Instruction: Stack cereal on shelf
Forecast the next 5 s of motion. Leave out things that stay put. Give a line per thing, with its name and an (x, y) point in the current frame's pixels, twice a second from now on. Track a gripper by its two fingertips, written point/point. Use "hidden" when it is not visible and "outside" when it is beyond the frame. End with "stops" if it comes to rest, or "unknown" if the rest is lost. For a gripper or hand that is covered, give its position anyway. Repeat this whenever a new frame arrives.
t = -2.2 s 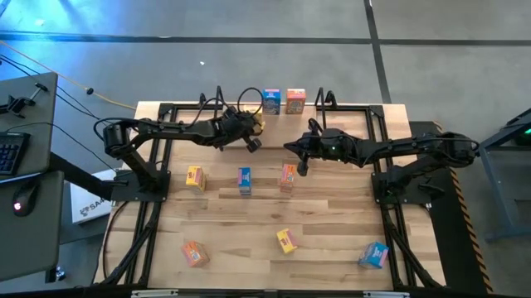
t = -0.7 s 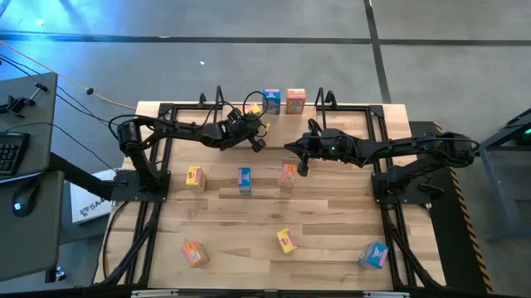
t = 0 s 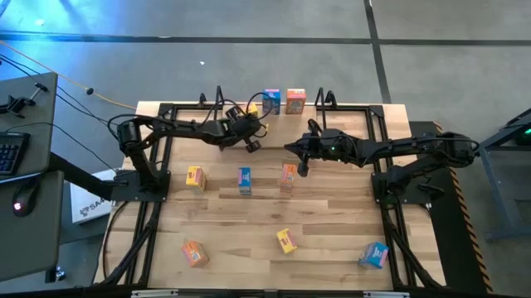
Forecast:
yellow cereal box: (251, 114) (247, 111) (247, 108) (247, 105) stops
robot's left gripper: (251, 124)/(251, 124) (247, 120)/(247, 120) (248, 117)/(248, 117) (245, 114)/(245, 114) (248, 111)/(248, 111) (249, 109)/(249, 109) (250, 110)/(250, 110) (249, 108)/(249, 108) (253, 108)/(253, 108) (257, 109)/(257, 109) (264, 119)/(264, 119)

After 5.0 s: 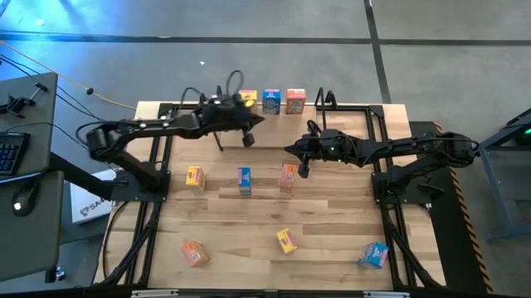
robot's left gripper: (264, 119)/(264, 119) (240, 125)/(240, 125) (232, 125)/(232, 125) (232, 126)/(232, 126) (232, 126)/(232, 126) (232, 125)/(232, 125) (230, 123)/(230, 123) stops
robot's right gripper: (284, 149)/(284, 149) (286, 156)/(290, 150) (287, 172)/(303, 168) (282, 173)/(298, 172) (278, 173)/(294, 174) (283, 175)/(297, 175) (283, 176)/(295, 174) (284, 170)/(295, 164) (282, 181)/(297, 173) (281, 178)/(291, 172) (281, 178)/(289, 173)

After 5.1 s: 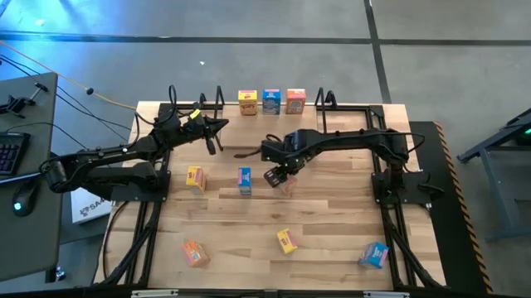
orange cereal box: (287, 182) (280, 135) (293, 111) (292, 116) (289, 117) (290, 117) stops
robot's right gripper: (280, 177)/(288, 172) (281, 137)/(284, 128) (295, 114)/(296, 105) (294, 118)/(295, 108) (295, 117)/(295, 105) (278, 117)/(279, 114) (277, 117)/(277, 116) (282, 116)/(282, 115) (276, 112)/(276, 111) (283, 130)/(283, 130) (288, 129)/(288, 129)

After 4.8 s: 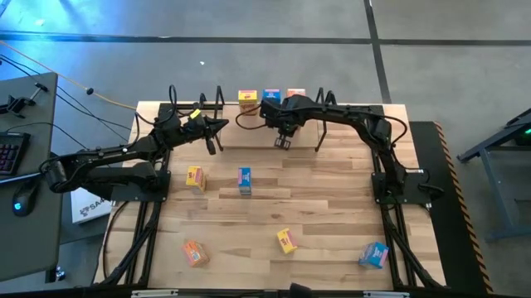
blue cereal box: (245, 180) (245, 180) (245, 180) (245, 180) (245, 180) (245, 180) (245, 180) (248, 177) (252, 174) stops
robot's left gripper: (229, 121)/(229, 121) (229, 120)/(229, 120) (229, 121)/(229, 121) (229, 121)/(229, 121) (230, 125)/(230, 125) (229, 165)/(229, 165) (234, 190)/(234, 190) (250, 185)/(250, 185) (261, 180)/(261, 180) (234, 158)/(234, 158) (229, 145)/(229, 145)
robot's right gripper: (286, 131)/(286, 131) (290, 125)/(290, 125) (296, 122)/(296, 122) (297, 125)/(297, 125) (270, 149)/(270, 149) (260, 171)/(260, 171) (266, 172)/(266, 172) (267, 174)/(267, 174) (266, 178)/(269, 168) (255, 177)/(261, 162) (253, 176)/(259, 162)

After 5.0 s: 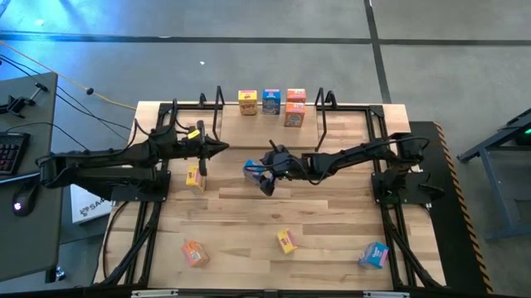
blue cereal box: (254, 172) (254, 172) (253, 167) (252, 145) (263, 118) (265, 115) (269, 115) stops
robot's right gripper: (253, 176)/(259, 162) (253, 173)/(258, 163) (252, 173)/(255, 165) (254, 144)/(256, 135) (264, 121)/(266, 112) (264, 120)/(266, 111) (266, 119)/(270, 107) (275, 117)/(278, 108) (284, 121)/(285, 120) (281, 114)/(281, 114) (277, 117)/(277, 117)

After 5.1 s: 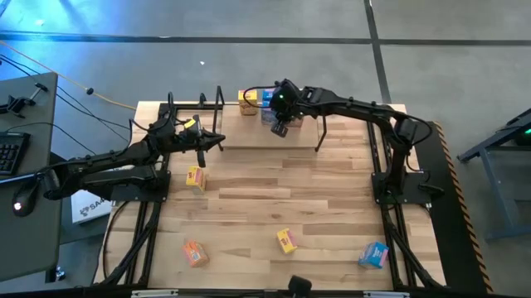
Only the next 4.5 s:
robot's left gripper: (225, 137)/(225, 137) (225, 137)/(225, 137) (226, 139)/(226, 139) (219, 146)/(220, 147) (195, 164)/(204, 167) (184, 169)/(199, 174) (187, 172)/(202, 176) (188, 173)/(201, 177) (194, 167)/(204, 173) (182, 168)/(195, 173)
robot's right gripper: (276, 115)/(276, 115) (276, 114)/(276, 114) (257, 129)/(257, 129) (278, 145)/(278, 145) (297, 145)/(297, 145) stops

